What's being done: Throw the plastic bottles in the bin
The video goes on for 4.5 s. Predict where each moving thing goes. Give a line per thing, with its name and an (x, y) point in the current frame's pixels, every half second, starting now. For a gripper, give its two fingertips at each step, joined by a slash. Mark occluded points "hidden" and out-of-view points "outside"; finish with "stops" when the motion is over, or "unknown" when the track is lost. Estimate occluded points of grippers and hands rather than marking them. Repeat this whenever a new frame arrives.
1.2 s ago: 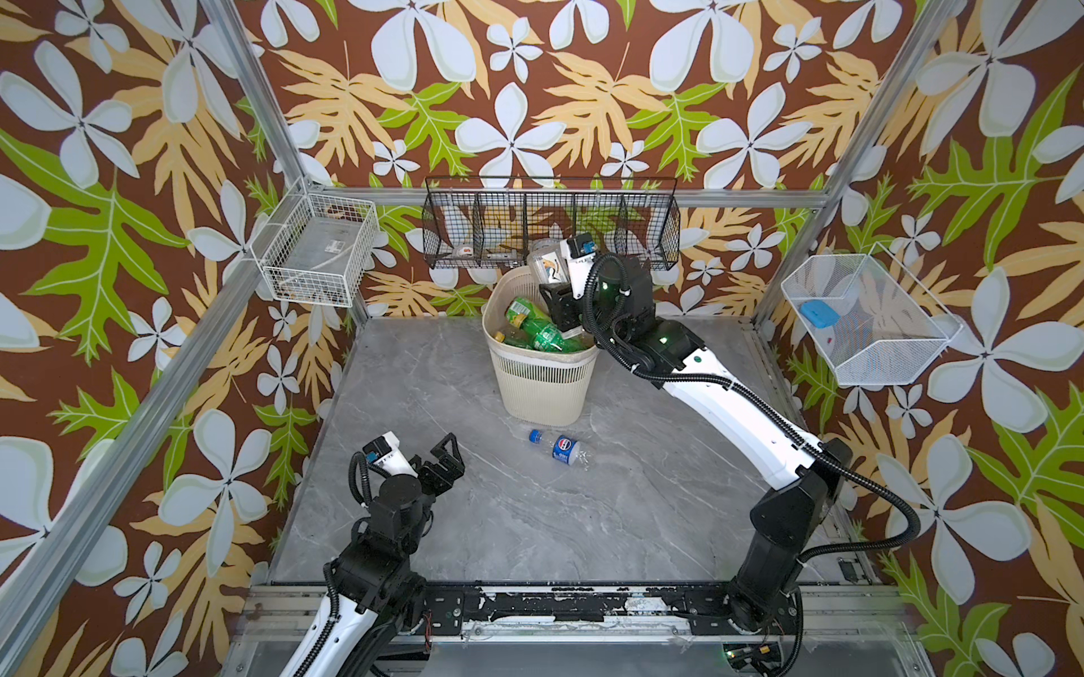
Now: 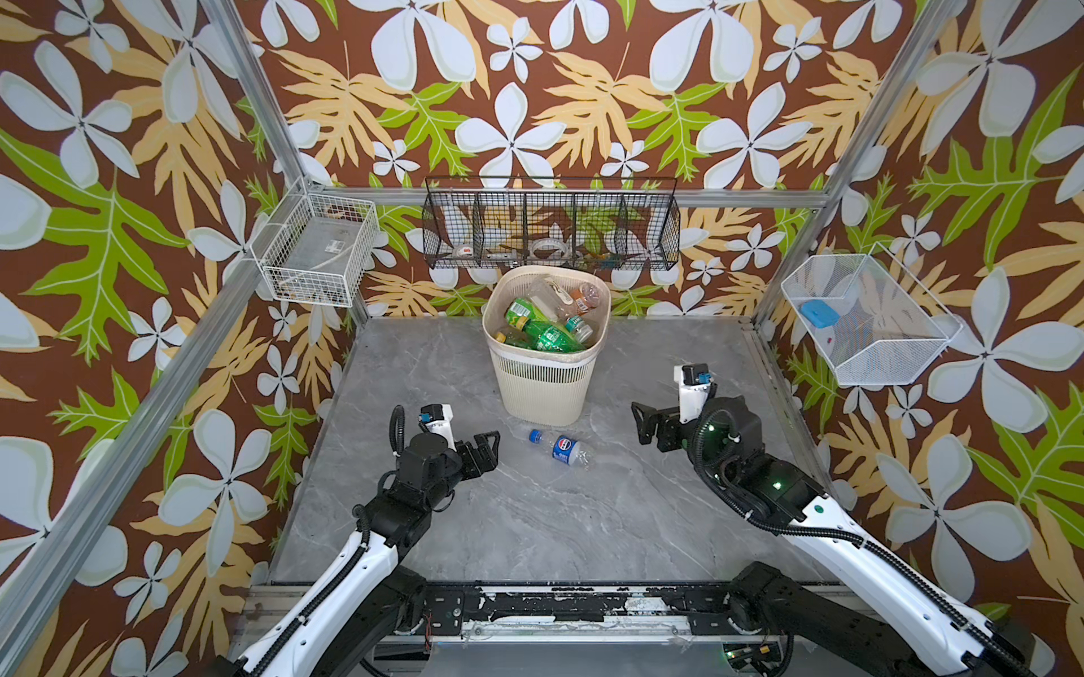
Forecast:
Pepsi bottle with blue cap: (564, 449) (564, 449) (564, 449) (562, 450) (572, 395) (572, 293) (570, 307) (567, 320) stops
robot's left gripper: (463, 444)/(498, 434) (471, 446)/(503, 437) (480, 452)/(510, 449) (478, 448)/(508, 446) (467, 434)/(497, 438) (452, 420)/(486, 422) (440, 418)/(477, 418) (406, 427)/(451, 417) (375, 442)/(420, 423) (390, 419)/(434, 406)
robot's right gripper: (631, 405)/(672, 399) (571, 449)/(602, 437) (553, 456)/(577, 445) (558, 465)/(571, 458) (574, 419)/(588, 409) (565, 306)/(579, 296) (557, 316)/(594, 290) (666, 421)/(714, 415) (707, 434)/(752, 444) (692, 416)/(736, 420)

